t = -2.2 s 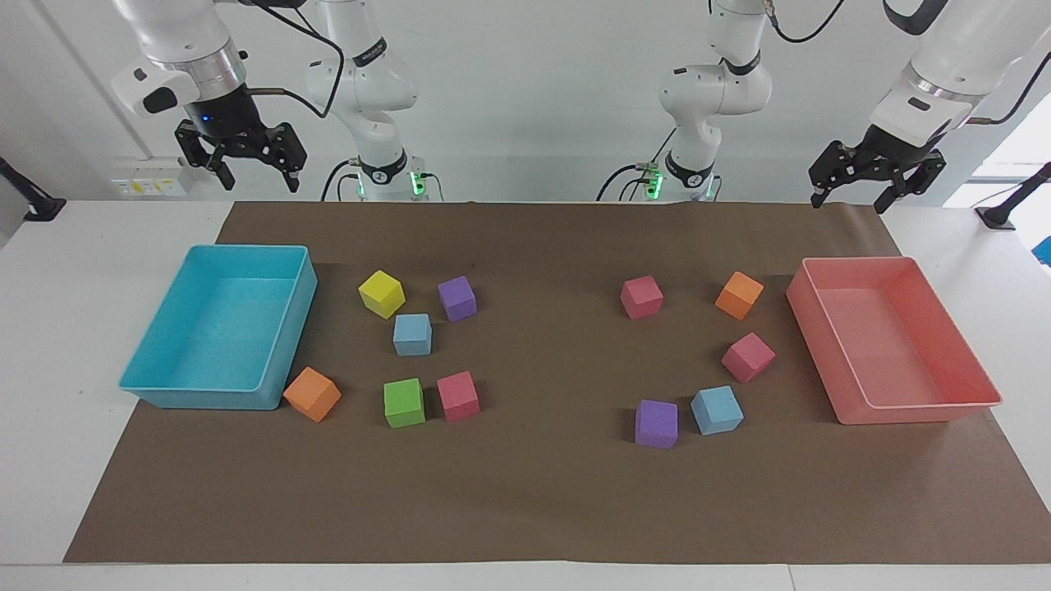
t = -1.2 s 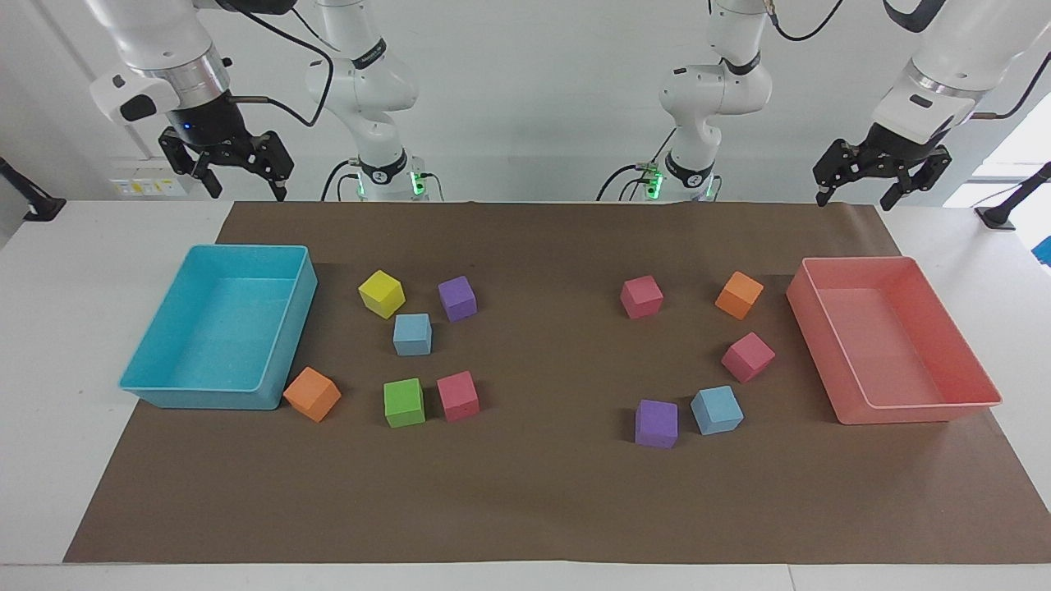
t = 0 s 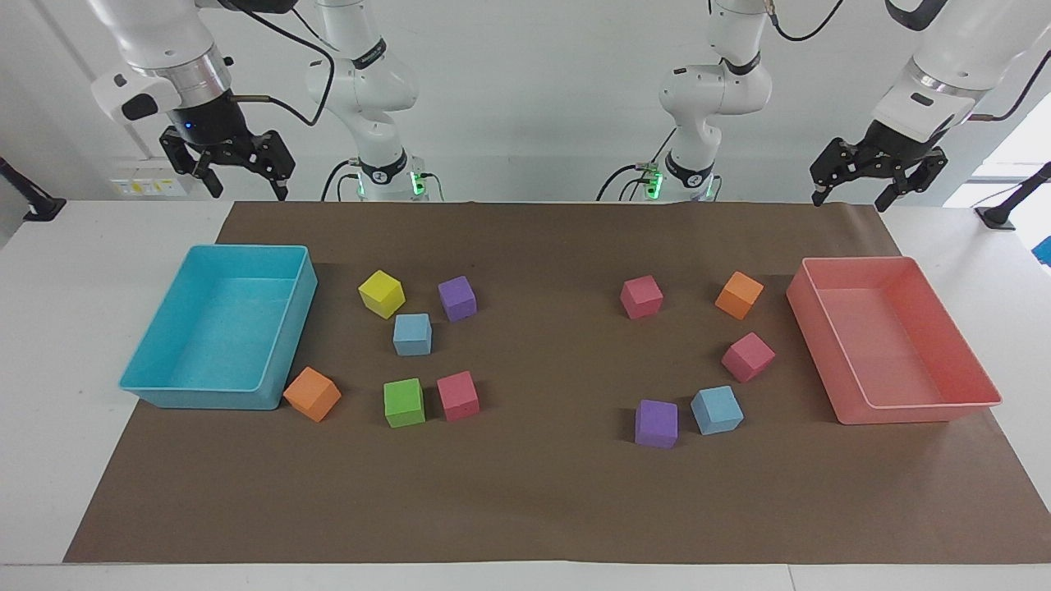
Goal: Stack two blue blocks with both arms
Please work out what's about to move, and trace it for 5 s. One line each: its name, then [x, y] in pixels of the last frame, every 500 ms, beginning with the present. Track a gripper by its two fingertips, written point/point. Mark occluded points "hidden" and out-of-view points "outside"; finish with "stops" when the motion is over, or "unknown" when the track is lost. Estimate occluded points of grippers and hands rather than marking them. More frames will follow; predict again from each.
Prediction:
robot's right gripper: [220, 193]/[280, 196] [220, 193]/[280, 196] [220, 193]/[280, 196] [220, 193]/[280, 196] [220, 193]/[280, 196] [220, 193]/[280, 196] [220, 193]/[280, 196] [220, 193]/[280, 196] [220, 193]/[280, 196] [224, 195]/[284, 198] [297, 264]/[352, 261]

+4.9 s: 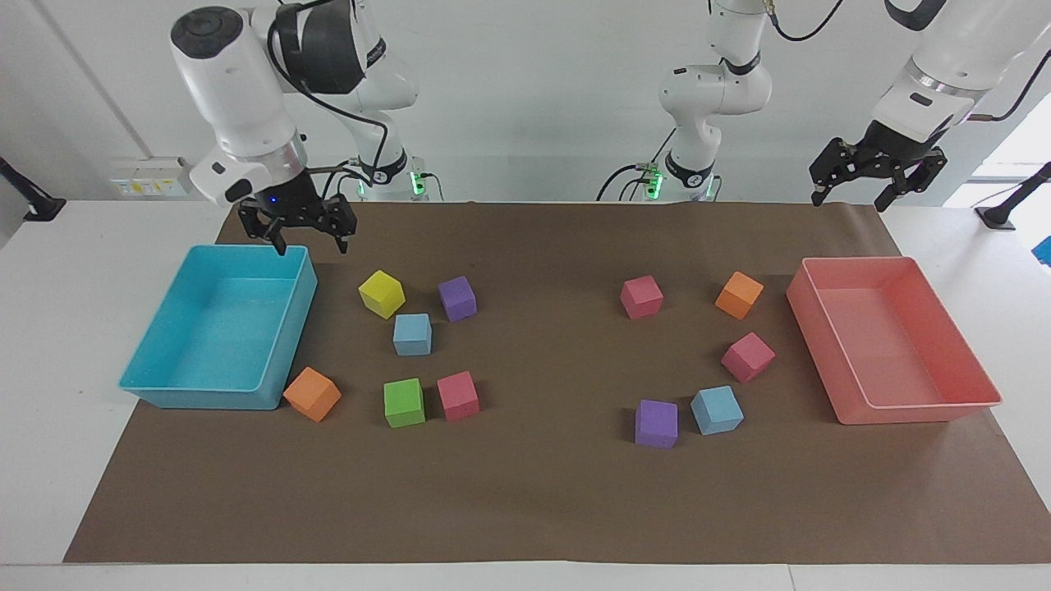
light blue block: [412, 335] [412, 335] [412, 335] [412, 335] [412, 335] [411, 335] [402, 334] [387, 323] [418, 322] [498, 329] [538, 336]
robot's right gripper: [282, 248]/[338, 247] [333, 303]/[385, 301] [371, 325]/[418, 324] [384, 337]/[429, 334] [390, 343]/[434, 340] [393, 343]/[432, 340] [390, 343]/[419, 340] [370, 328]/[403, 326] [405, 328]/[439, 325] [486, 334]/[517, 332] [525, 342]/[554, 340]

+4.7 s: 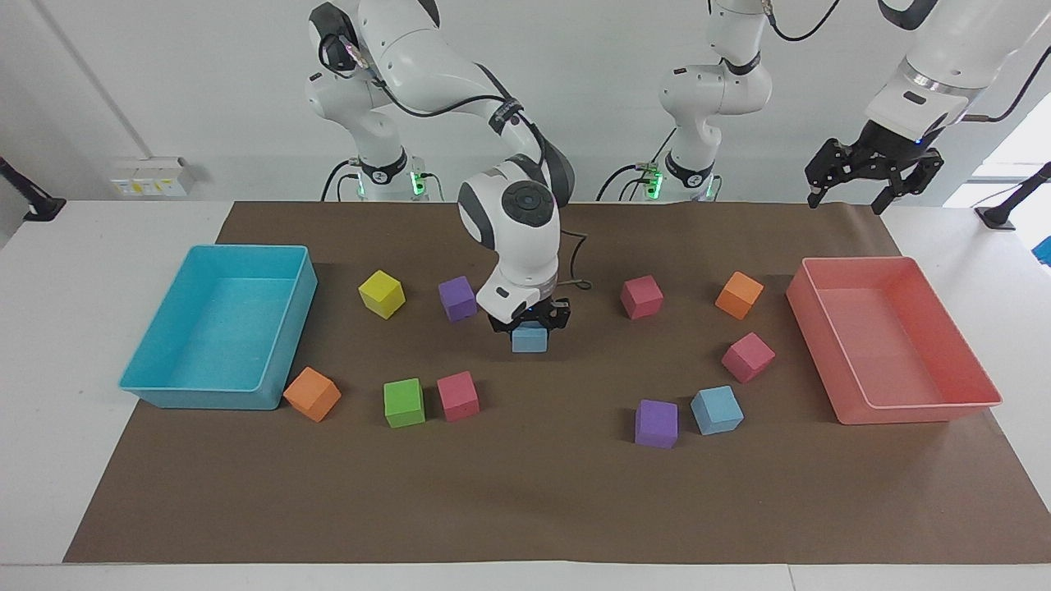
light blue block: [529, 333] [547, 338] stops
robot's left gripper: [817, 203]/[877, 208] [816, 203]/[876, 208] [816, 203]/[876, 208] [809, 203]/[869, 209] [813, 203]/[873, 209] [815, 205]/[874, 210] [805, 256]/[864, 259] [770, 325]/[826, 325] [730, 385]/[782, 382] [716, 399]/[765, 395] [700, 415]/[746, 411]
robot's right gripper: [512, 339]/[542, 338] [535, 344]/[564, 342] [542, 345]/[570, 344] [538, 346]/[567, 344] [518, 345]/[564, 343] [492, 317]/[543, 317] [449, 292]/[502, 294] [436, 300]/[482, 296] [471, 319]/[501, 313] [507, 336]/[508, 336] [513, 338]/[513, 338]

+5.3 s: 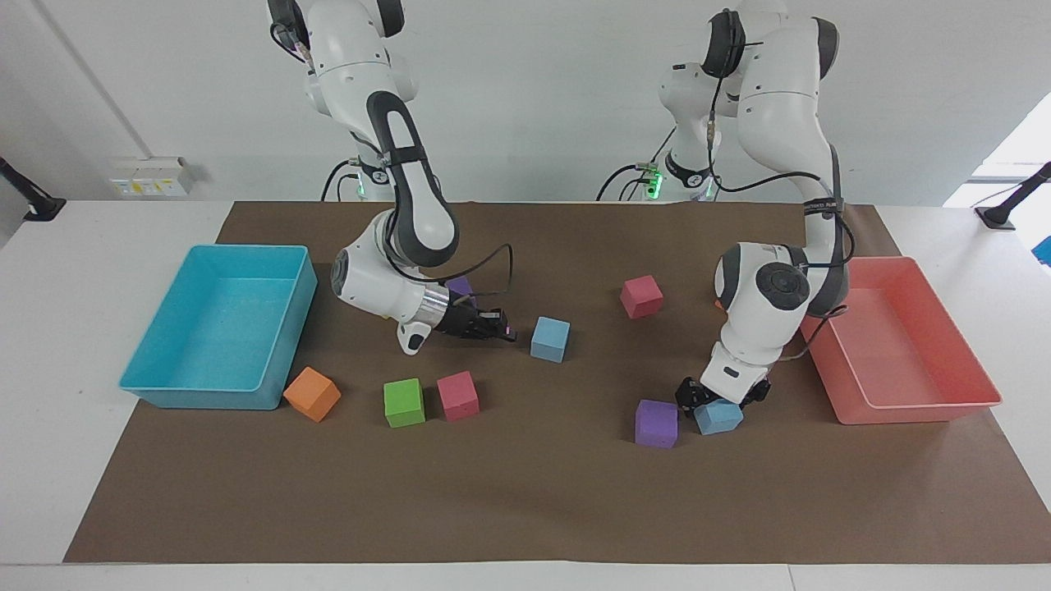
light blue block: [716, 410] [717, 411] [722, 408] [715, 388] [650, 361] [589, 340] [558, 330] [552, 327] stops
robot's left gripper: [691, 416]/[736, 411] [693, 417]/[733, 411] [701, 417]/[728, 413] [708, 389]/[739, 386] [629, 362]/[660, 364] [571, 339]/[600, 343] [543, 330]/[572, 334] stops

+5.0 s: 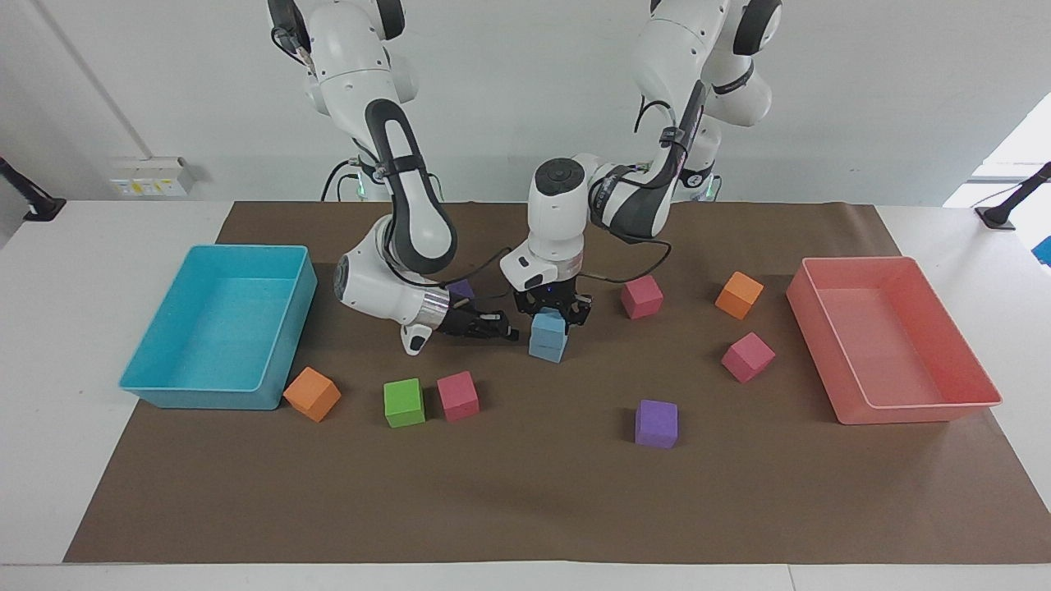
robot's left gripper: [537, 328]/[565, 334] [536, 326]/[563, 333] [536, 323]/[562, 330] [537, 322]/[563, 330] [537, 323]/[563, 331] [536, 325]/[563, 332] [536, 325]/[563, 332] [535, 324]/[566, 332] [532, 322]/[570, 332] [530, 318]/[575, 330] [553, 302]/[602, 312]
robot's right gripper: [516, 338]/[516, 338] [516, 338]/[516, 338] [516, 338]/[516, 338] [515, 338]/[516, 338] [515, 338]/[515, 338] [515, 338]/[516, 338] [516, 338]/[516, 338] [516, 338]/[516, 338] [517, 338]/[517, 338] [515, 339]/[515, 339] [488, 342]/[488, 342]

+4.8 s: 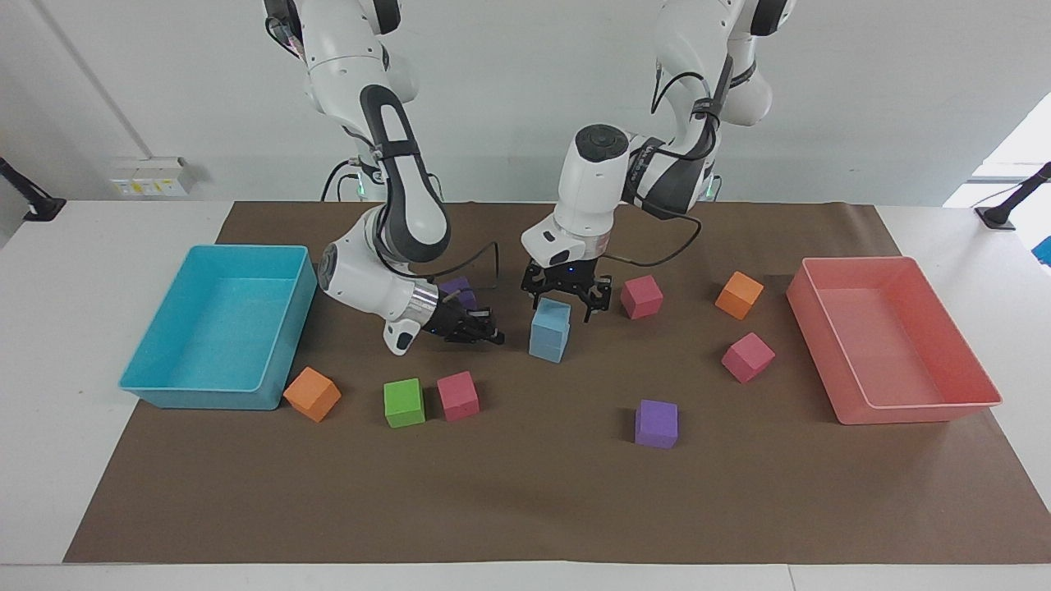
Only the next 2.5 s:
robot's left gripper: [538, 308]/[585, 320] [612, 298]/[664, 306] [711, 298]/[766, 302] [775, 271]/[832, 275] [788, 240]/[846, 244] [790, 233]/[848, 236]
robot's right gripper: [501, 341]/[501, 341] [448, 343]/[449, 343] [385, 329]/[416, 322] [327, 299]/[381, 294] [271, 251]/[329, 252] [241, 217]/[298, 221]

